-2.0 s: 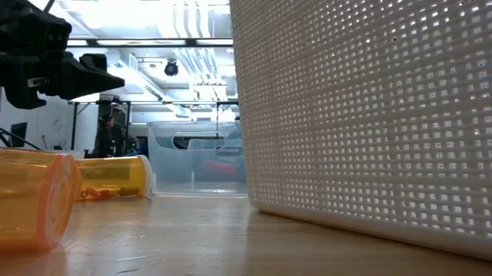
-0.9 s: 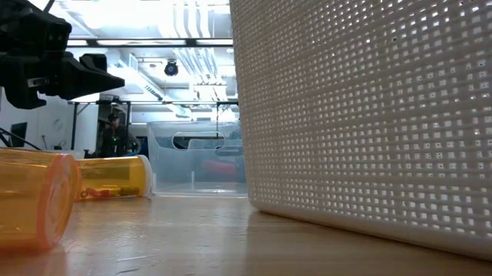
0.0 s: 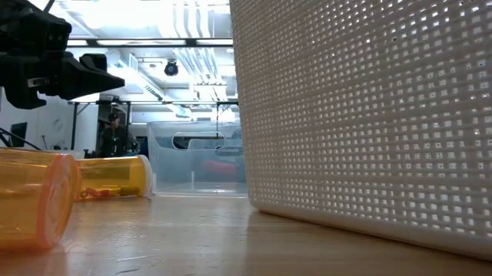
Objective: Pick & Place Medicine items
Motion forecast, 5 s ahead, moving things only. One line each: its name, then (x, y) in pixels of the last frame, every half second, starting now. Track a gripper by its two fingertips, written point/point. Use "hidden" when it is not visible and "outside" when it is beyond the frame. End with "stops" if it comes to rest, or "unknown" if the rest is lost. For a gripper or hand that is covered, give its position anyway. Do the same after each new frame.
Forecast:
robot's left gripper: (123, 83)/(123, 83) (123, 83)/(123, 83) (123, 83)/(123, 83) (123, 83)/(123, 83) (130, 57)/(130, 57) (166, 63)/(166, 63) (199, 97)/(201, 94) (210, 124)/(223, 119) (213, 150)/(227, 149) (209, 155)/(224, 155) (209, 167)/(224, 168)

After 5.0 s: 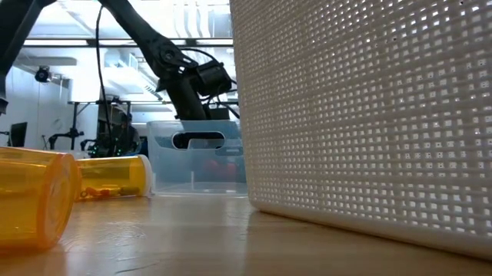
red bandage roll: (219, 168) (219, 168) (219, 168) (219, 168) (219, 165) (218, 150) (207, 135) (204, 118) (207, 99) (214, 88) (220, 129)
robot's left gripper: (209, 167)/(224, 168) (206, 172)/(221, 174) (211, 171)/(223, 172) (215, 171)/(222, 171) (216, 168)/(223, 168) (214, 152)/(221, 151) (205, 136)/(212, 134) (195, 120)/(201, 117) (199, 97)/(201, 94) (207, 94)/(204, 92) (217, 131)/(212, 132)

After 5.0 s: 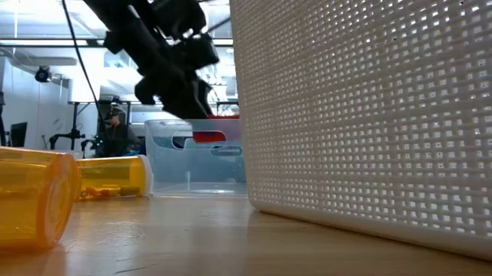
red bandage roll: (220, 129) (217, 153) (216, 161) (216, 168) stops
robot's left gripper: (217, 131)/(212, 132) (210, 154)/(206, 157) (210, 154)/(205, 158) (210, 154)/(205, 158) (205, 119)/(207, 118) (151, 105)/(163, 98) (65, 124)/(91, 117) outside outside outside outside

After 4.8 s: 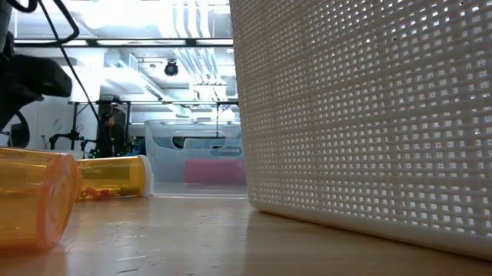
green bandage roll: hidden hidden hidden hidden hidden (0, 141) (80, 106) (122, 108) (164, 110) (199, 119) (198, 142)
robot's left gripper: outside outside outside outside outside outside/(11, 146) (88, 123)/(109, 109) (157, 95)/(168, 82) (192, 100)/(196, 94) (207, 133)/(209, 134) (203, 157)/(202, 162)

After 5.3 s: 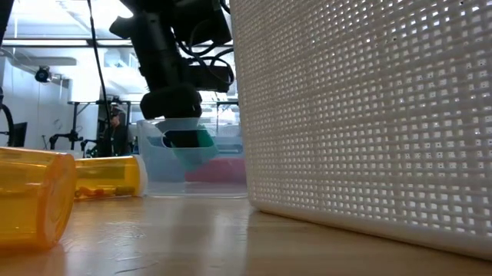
green bandage roll: (194, 149) (199, 166) stops
robot's left gripper: (198, 160)/(197, 164) (199, 159)/(198, 165) (206, 150)/(206, 155) (204, 107)/(209, 103) (184, 88)/(189, 81) (171, 86)/(177, 87) (188, 86)/(194, 84) (208, 98)/(213, 94) (217, 122)/(219, 118) (221, 139)/(222, 136) (228, 153)/(228, 151)

